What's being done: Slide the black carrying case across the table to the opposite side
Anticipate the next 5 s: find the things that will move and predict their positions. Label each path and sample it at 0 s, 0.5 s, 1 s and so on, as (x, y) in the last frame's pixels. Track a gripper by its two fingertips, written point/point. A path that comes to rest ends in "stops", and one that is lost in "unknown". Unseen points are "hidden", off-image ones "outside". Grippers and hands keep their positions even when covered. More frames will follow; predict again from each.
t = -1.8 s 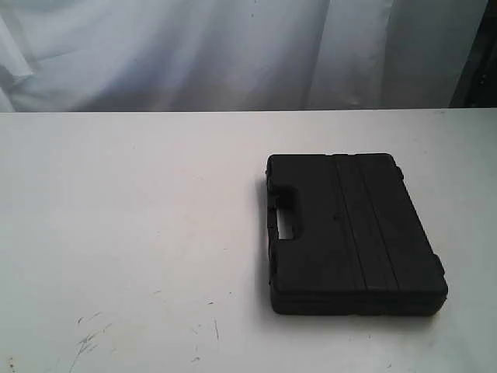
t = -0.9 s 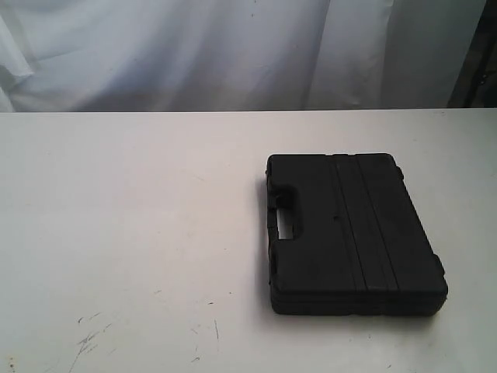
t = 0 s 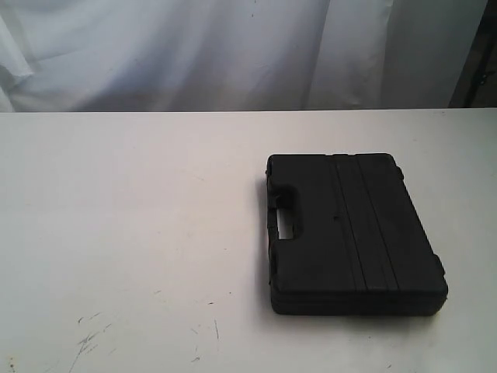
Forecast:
robot's right gripper: outside outside outside (479, 148)/(479, 148) (378, 137)/(378, 137) (306, 170)/(306, 170) (275, 190)/(275, 190) (265, 204)/(274, 205) (258, 203)/(280, 204) (259, 221)/(281, 222) (251, 226)/(273, 227)

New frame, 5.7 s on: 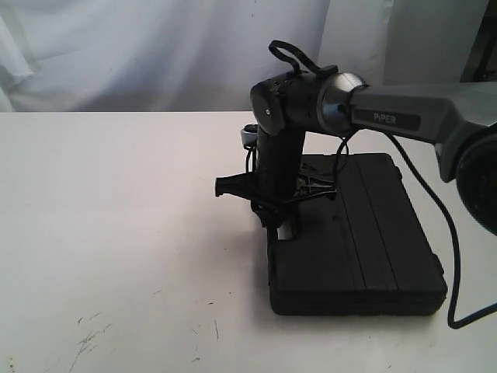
black carrying case: (348, 234) (323, 238) (299, 241) (272, 242) (254, 240) (231, 233) (225, 227) stops
robot's right gripper: (260, 228)/(271, 228) (234, 231)/(246, 232) (211, 233)/(222, 235) (183, 227)/(194, 229) (173, 228)/(184, 231) (150, 220)/(161, 223) (150, 211)/(160, 214) (150, 209)/(162, 213) (157, 182)/(182, 189) (210, 154)/(210, 154) (224, 109)/(224, 109)

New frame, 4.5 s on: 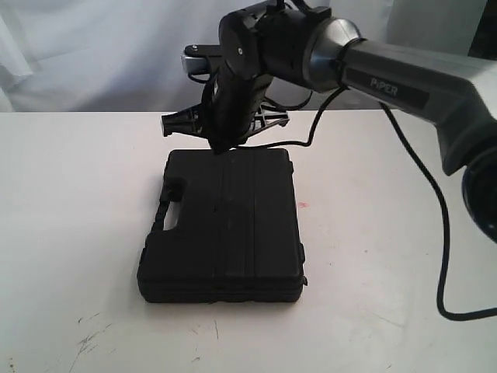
robot's right gripper: (210, 154)/(210, 154) (224, 109)/(224, 109) (267, 90)/(267, 90) (321, 109)/(321, 109) (367, 83)/(367, 83) outside outside outside outside outside outside

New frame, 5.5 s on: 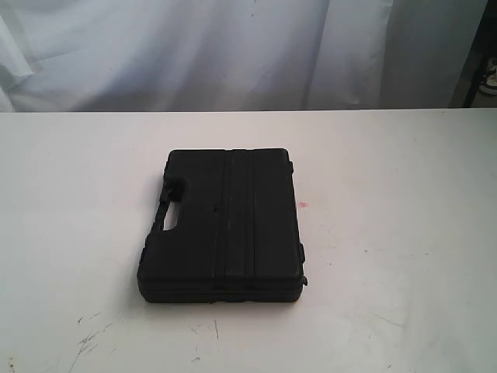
robot's left gripper: outside outside outside outside outside outside outside outside (3, 169)/(3, 169) (73, 151)/(73, 151) (141, 184)/(141, 184)

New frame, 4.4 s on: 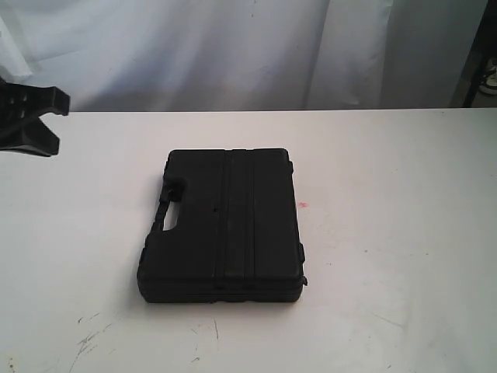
black carrying case: (225, 227) (225, 227) (225, 227) (225, 227) (225, 227) (225, 227) (225, 227) (225, 227) (208, 229) (167, 231) (130, 229)
robot's left gripper: (56, 151)/(56, 151) (130, 178)/(130, 178) (151, 177)/(165, 176) (155, 179)/(179, 177) (155, 201)/(179, 201) (156, 207)/(179, 207) (156, 206)/(179, 207) (157, 216)/(180, 217) (160, 221)/(170, 221) (100, 220)/(111, 221) (69, 221)/(79, 221)

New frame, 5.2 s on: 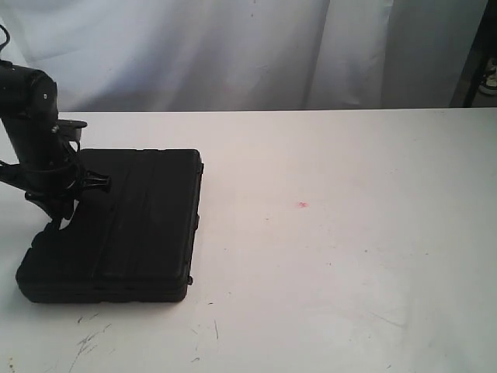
robot's left gripper: (63, 218)/(73, 219) (58, 214)/(68, 216) (38, 212)/(78, 217) (42, 167)/(55, 167) (63, 117)/(63, 117) (90, 143)/(90, 143) (46, 175)/(46, 175) (21, 140)/(21, 140) outside outside outside

